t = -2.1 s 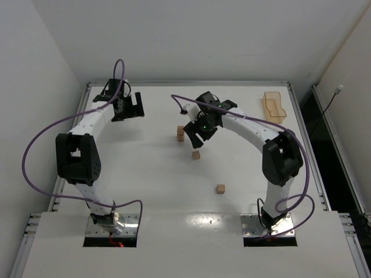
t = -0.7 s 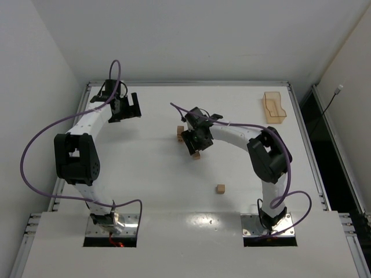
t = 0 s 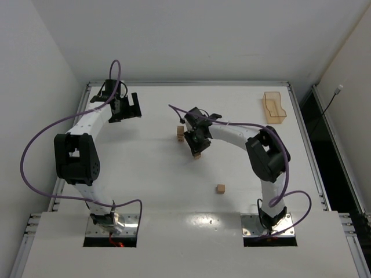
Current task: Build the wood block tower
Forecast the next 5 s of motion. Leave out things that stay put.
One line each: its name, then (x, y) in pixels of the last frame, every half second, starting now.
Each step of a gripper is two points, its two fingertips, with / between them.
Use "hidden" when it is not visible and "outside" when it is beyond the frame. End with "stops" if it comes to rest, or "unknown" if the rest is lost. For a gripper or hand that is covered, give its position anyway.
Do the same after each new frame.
small wooden cube: (197, 155) (194, 124) (193, 118) (204, 129) (210, 135) stops
robot's right gripper: (194, 154)/(197, 152) (193, 126)/(195, 123) (192, 118)/(193, 115) (201, 132)/(202, 129) (209, 134)/(210, 131) (210, 135)/(211, 132) (212, 138)/(214, 135) (212, 136)/(215, 131) (211, 135)/(214, 130) (211, 135)/(214, 131) (212, 140)/(215, 135)

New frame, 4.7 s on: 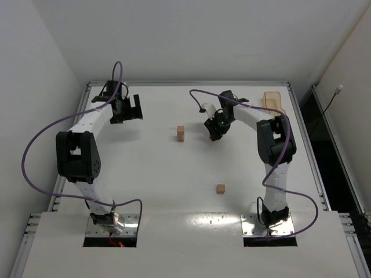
small wooden cube: (212, 136) (212, 136) (213, 135) (213, 132) (209, 114) (197, 121) (186, 124) (180, 127) stops
robot's right gripper: (212, 139)/(215, 135) (212, 139)/(215, 134) (212, 136)/(215, 132) (212, 135)/(214, 133) (208, 113)/(209, 110) (196, 122)/(197, 118) (183, 126)/(183, 122) (179, 130)/(180, 127) stops

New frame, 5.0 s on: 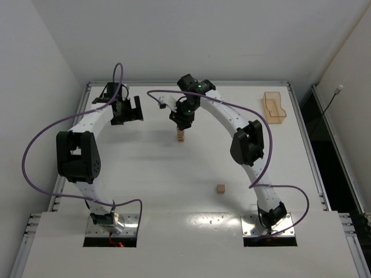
small wooden cube: (221, 189) (221, 189) (221, 189) (221, 189) (221, 189) hidden hidden (220, 189) (219, 186) (210, 156) (210, 133)
robot's right gripper: (180, 129)/(180, 125) (179, 131)/(180, 119) (205, 135)/(208, 122) (224, 184)/(225, 172) (221, 193)/(220, 182) (221, 199)/(220, 189) (219, 195)/(219, 185) (221, 193)/(221, 189) (219, 190)/(220, 186) (212, 159)/(213, 155) (209, 135)/(211, 132)

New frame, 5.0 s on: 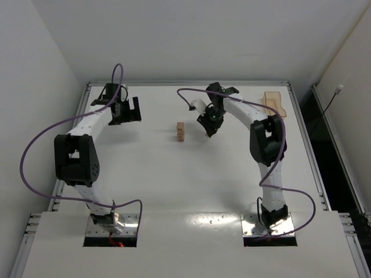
small wooden cube: (209, 133) (212, 129) (212, 123) (214, 130) stops
robot's right gripper: (209, 135)/(210, 133) (213, 129)/(215, 127) (211, 124)/(213, 121) (214, 131)/(216, 129) (211, 133)/(218, 126) (217, 130)/(226, 122) (214, 130)/(222, 126) (211, 132)/(219, 128) stops

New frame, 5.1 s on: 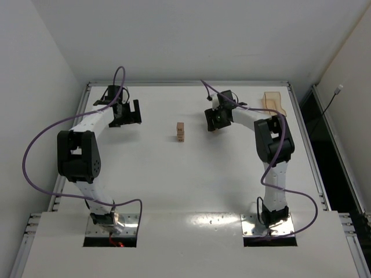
small wooden cube: (214, 129) (214, 129) (214, 129) (211, 116) (203, 109) (190, 116) (183, 120) (181, 121) stops
robot's right gripper: (209, 130)/(216, 128) (208, 132)/(214, 130) (210, 132)/(213, 130) (206, 109)/(209, 107) (203, 111)/(204, 107) (189, 118)/(189, 114) (182, 124)/(182, 120) (180, 126)/(180, 122) (179, 126)/(179, 122) (179, 126)/(179, 120) (178, 131)/(178, 116)

